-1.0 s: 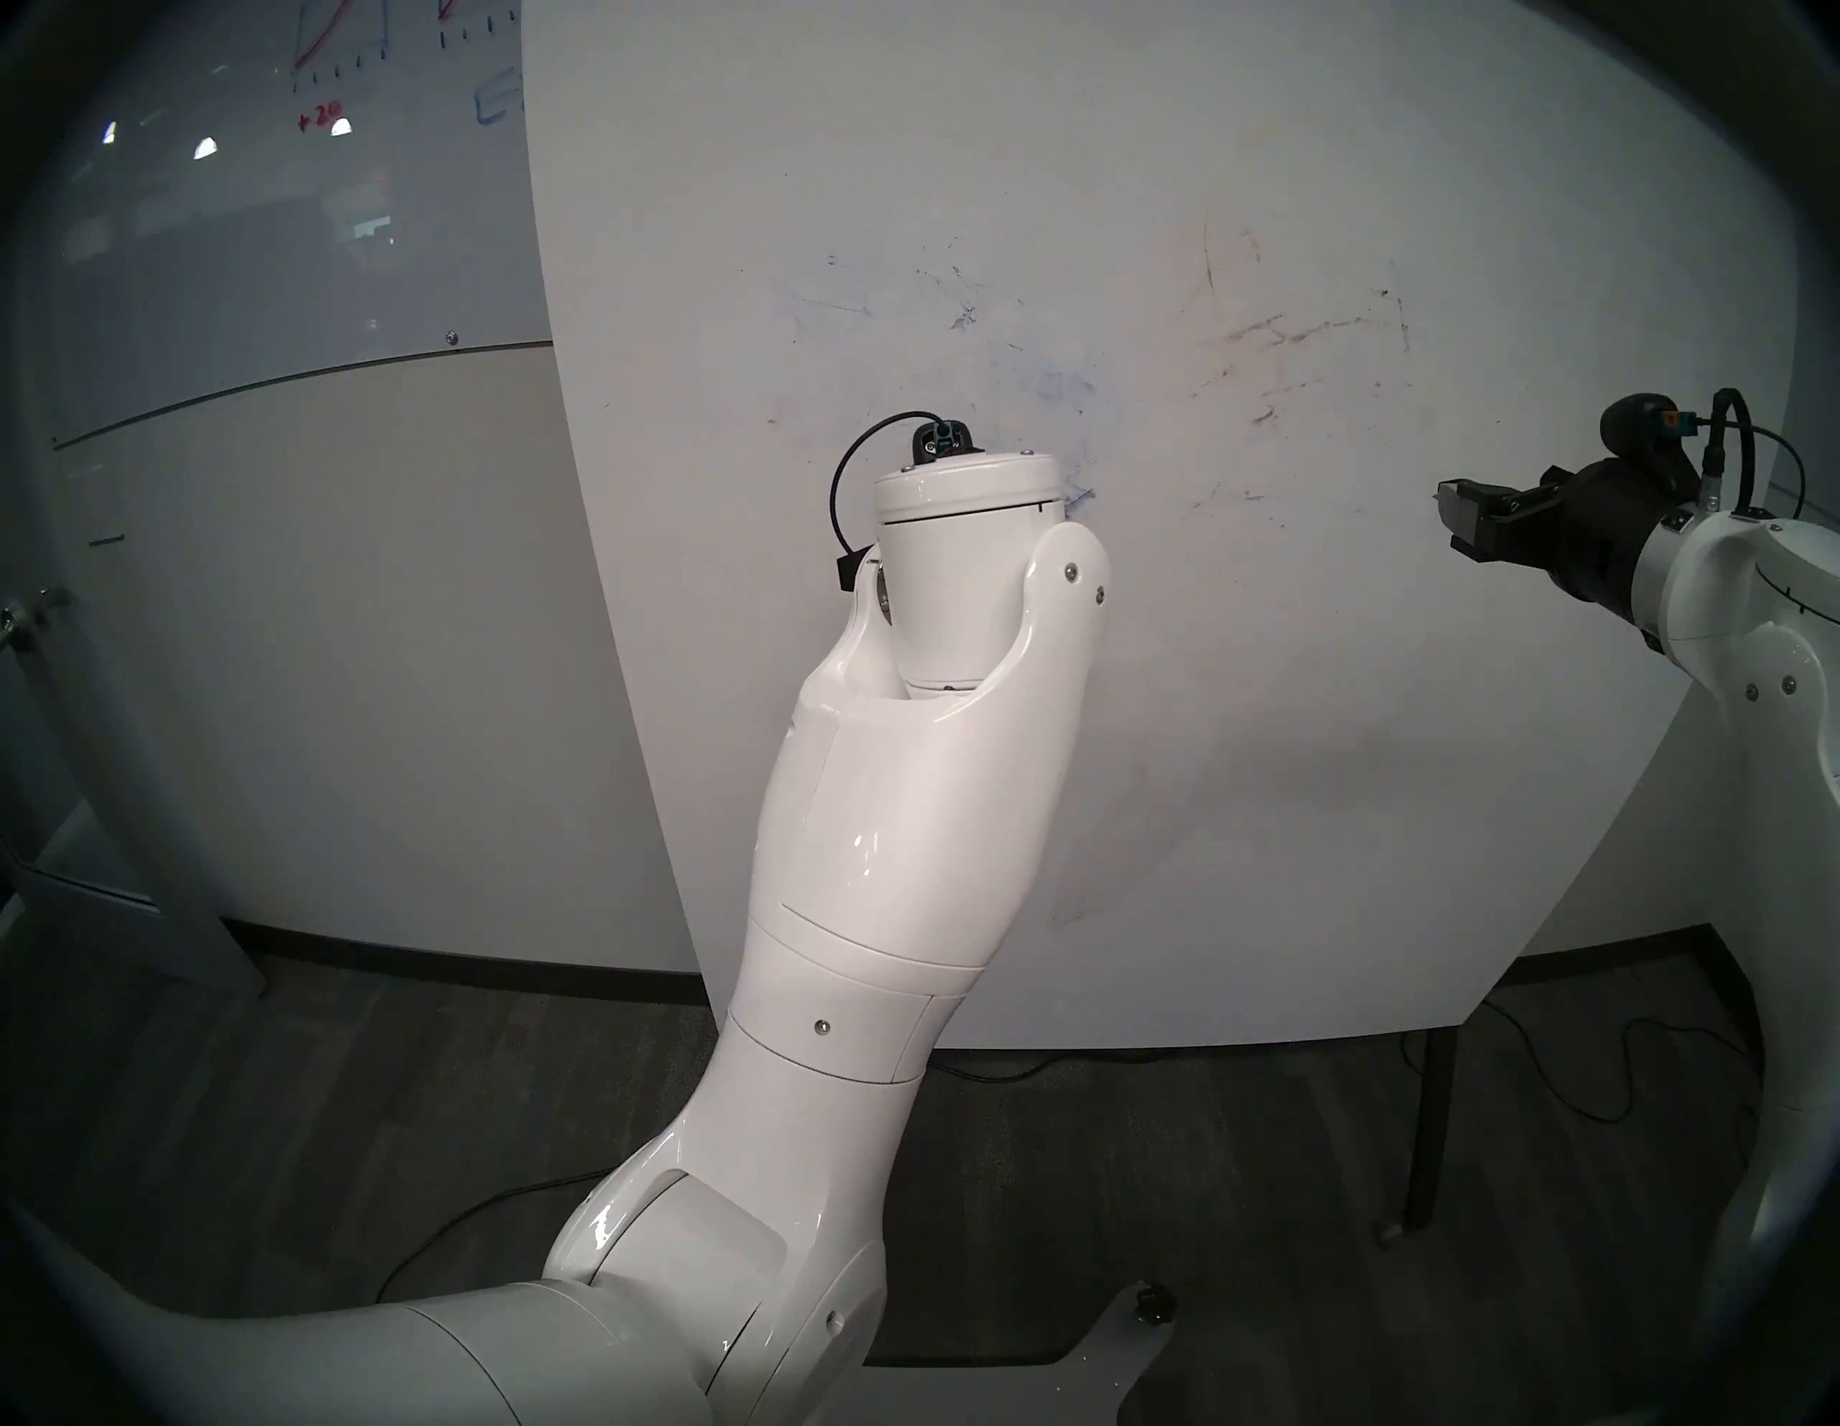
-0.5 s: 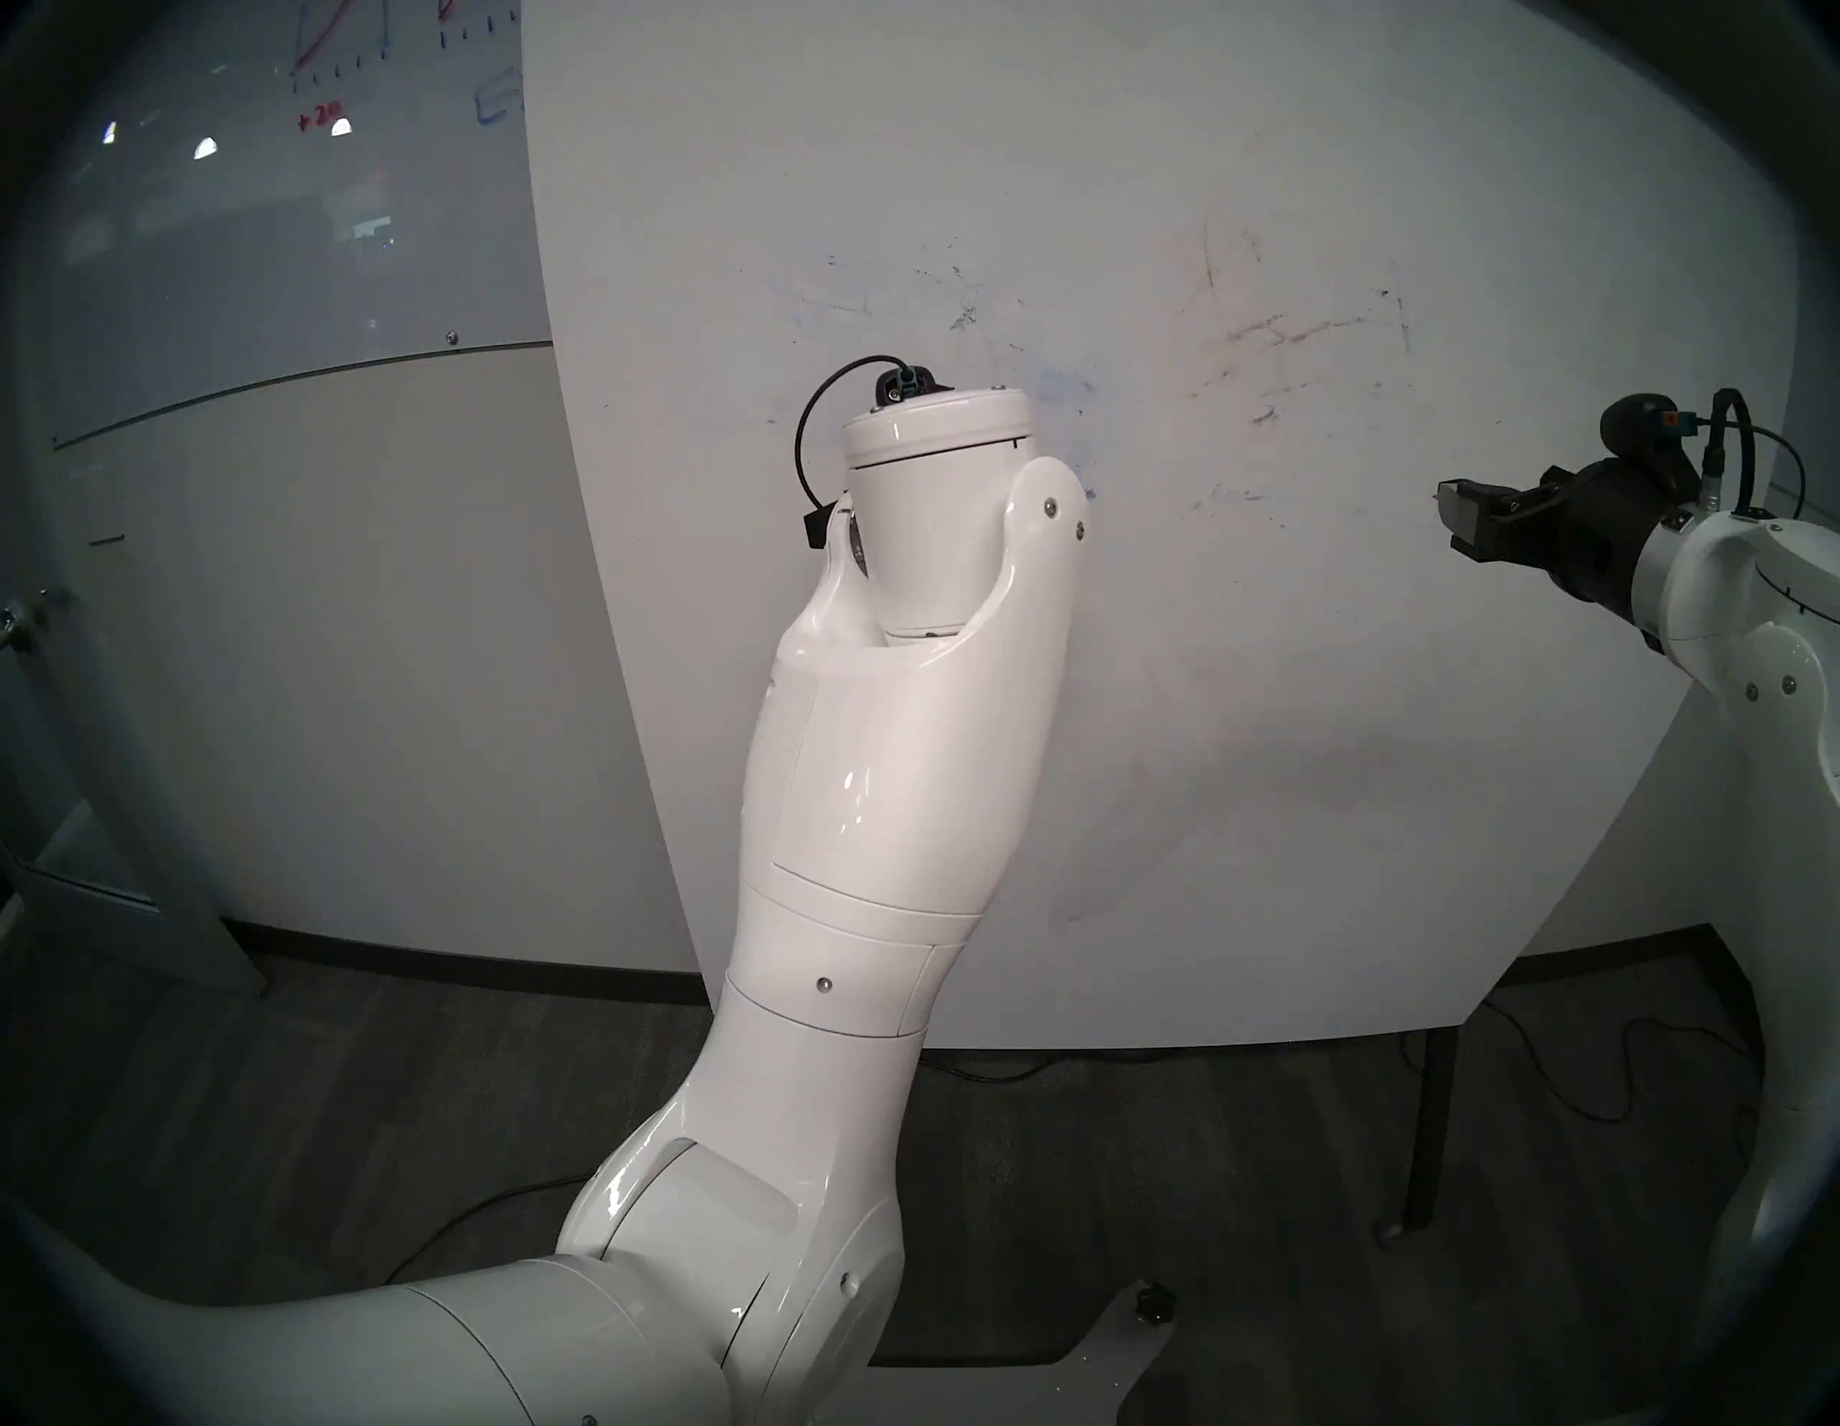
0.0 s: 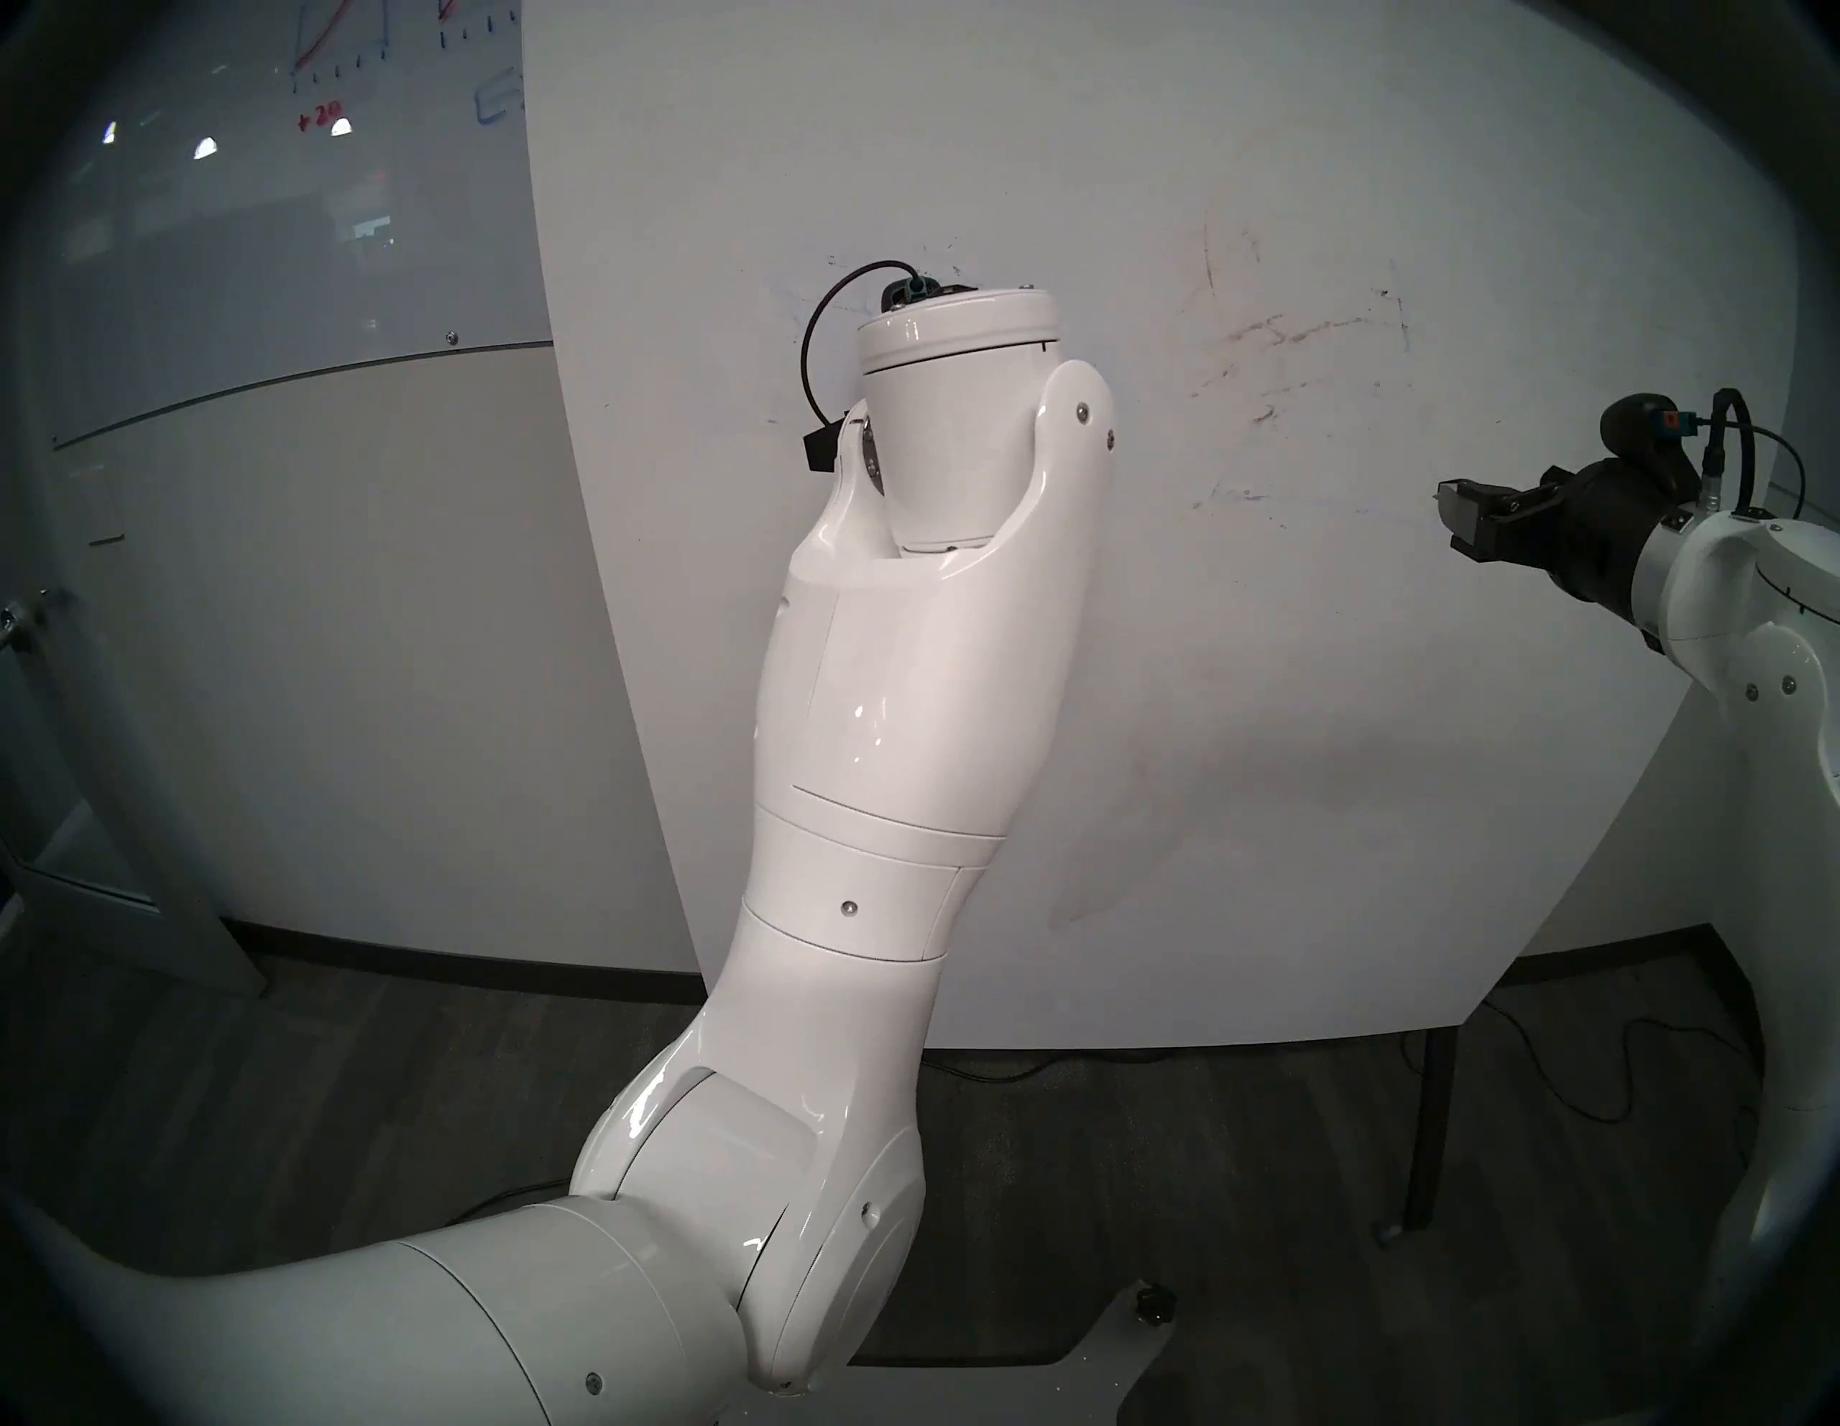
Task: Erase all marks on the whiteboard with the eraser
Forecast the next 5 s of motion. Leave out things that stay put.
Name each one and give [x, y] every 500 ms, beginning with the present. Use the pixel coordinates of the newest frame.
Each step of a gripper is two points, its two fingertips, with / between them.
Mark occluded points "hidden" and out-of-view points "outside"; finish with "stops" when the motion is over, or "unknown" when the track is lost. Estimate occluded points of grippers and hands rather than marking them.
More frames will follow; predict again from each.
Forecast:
dark gray whiteboard eraser: hidden hidden hidden hidden [916, 533] [938, 510] [905, 500] [858, 492] [811, 485] [770, 487] [764, 481]
robot's left gripper: [887, 424]/[945, 413] [915, 472]/[970, 460] [916, 548]/[970, 537] [893, 562]/[946, 550] [893, 551]/[950, 539] [919, 525]/[978, 514] [884, 504]/[943, 491] [836, 509]/[894, 492] [791, 501]/[848, 481] [747, 502]/[802, 481] [735, 504]/[787, 485]

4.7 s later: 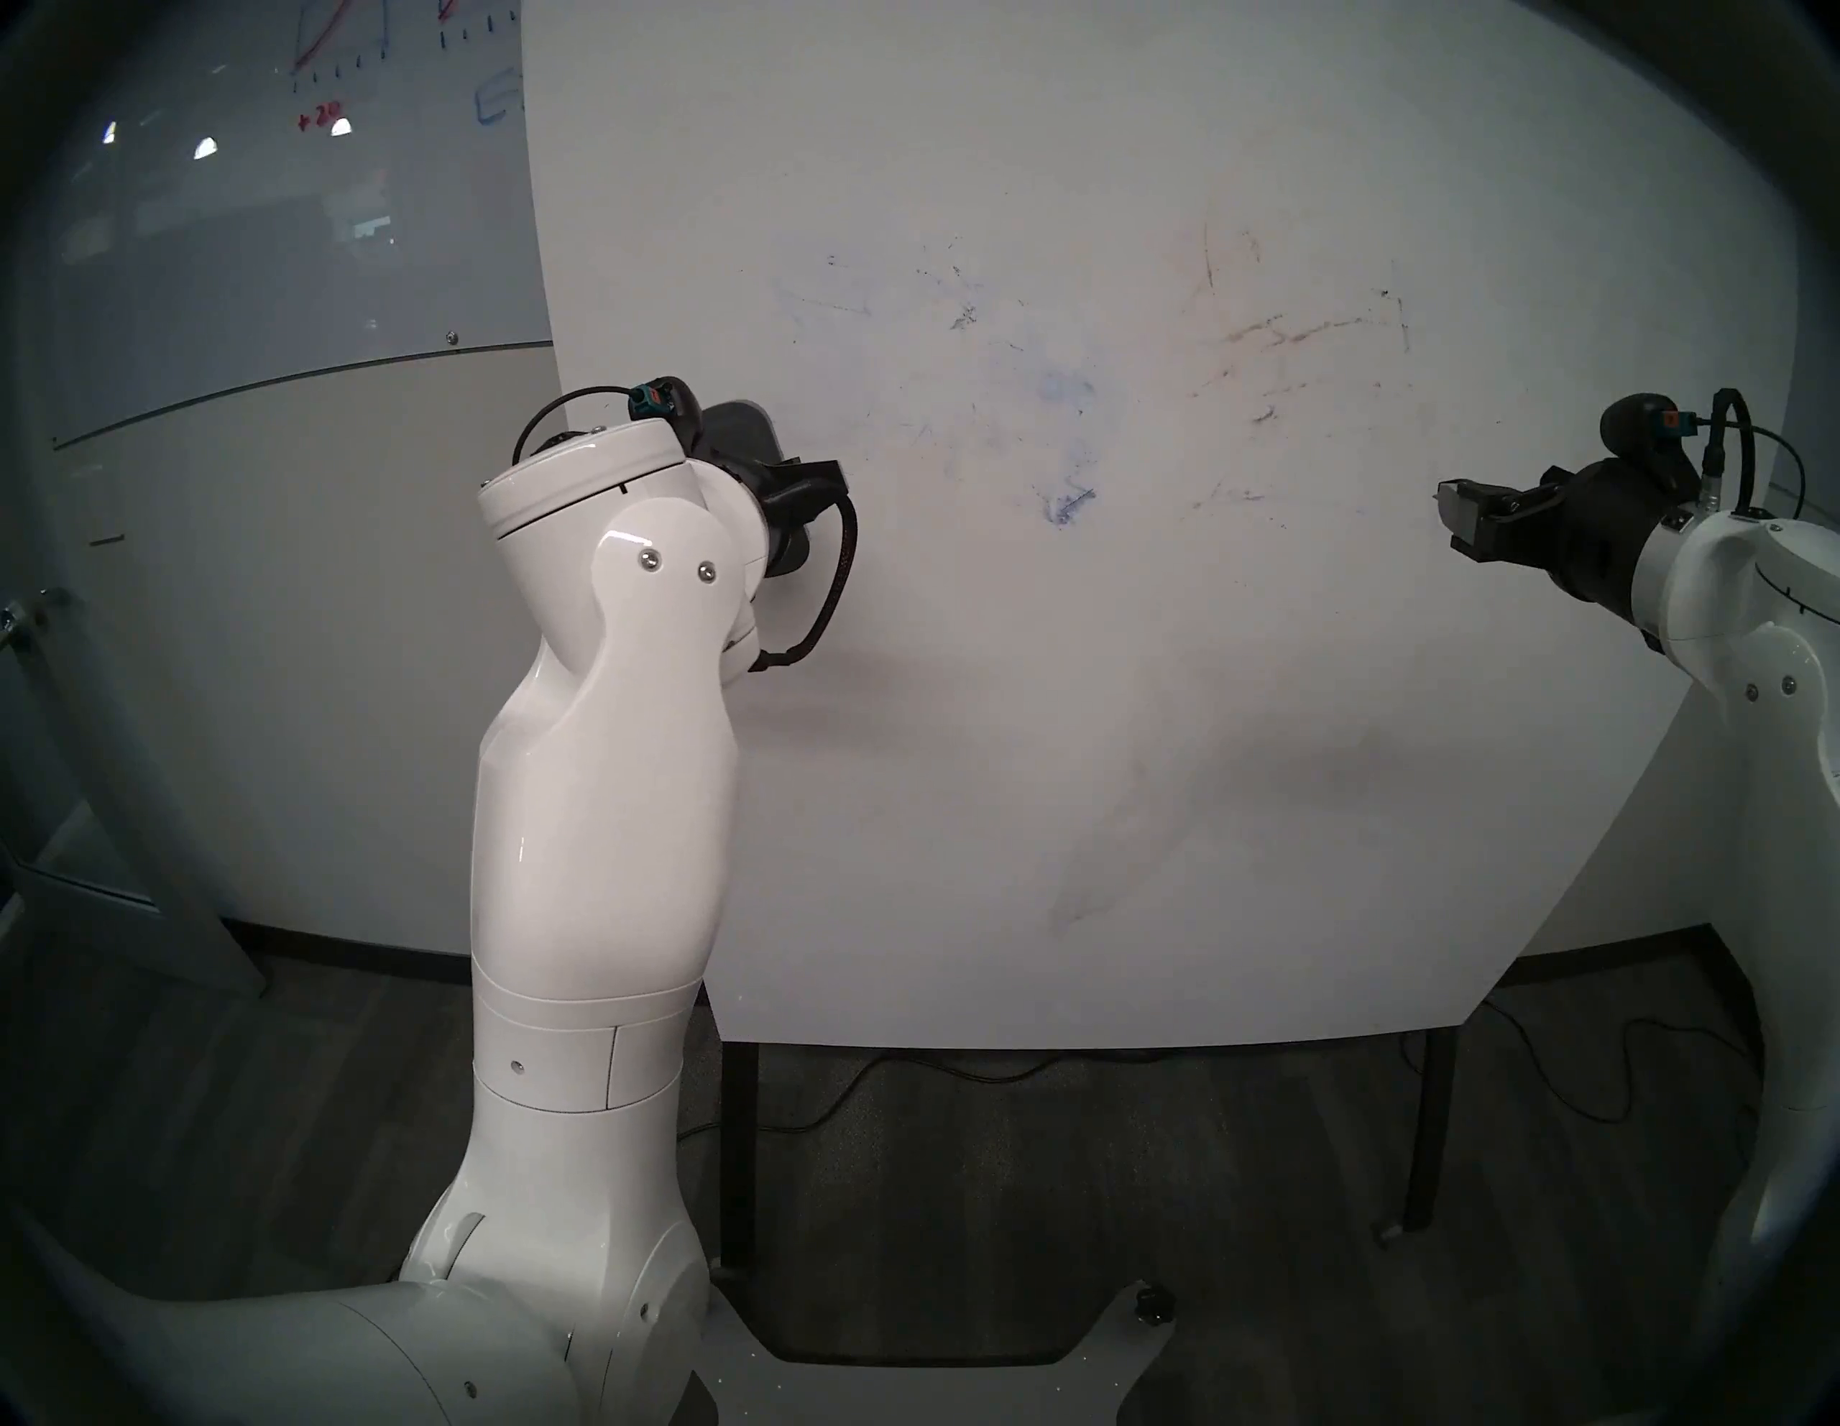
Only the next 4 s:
dark gray whiteboard eraser: [753, 489] [772, 476] [786, 468] [799, 464] [816, 460] stops
robot's left gripper: [735, 502]/[789, 481] [747, 492]/[799, 475] [772, 475]/[831, 457] [774, 477]/[872, 448] [825, 482]/[933, 450] [880, 531]/[994, 502] [863, 569]/[981, 559] [845, 566]/[967, 575] [848, 568]/[971, 575]

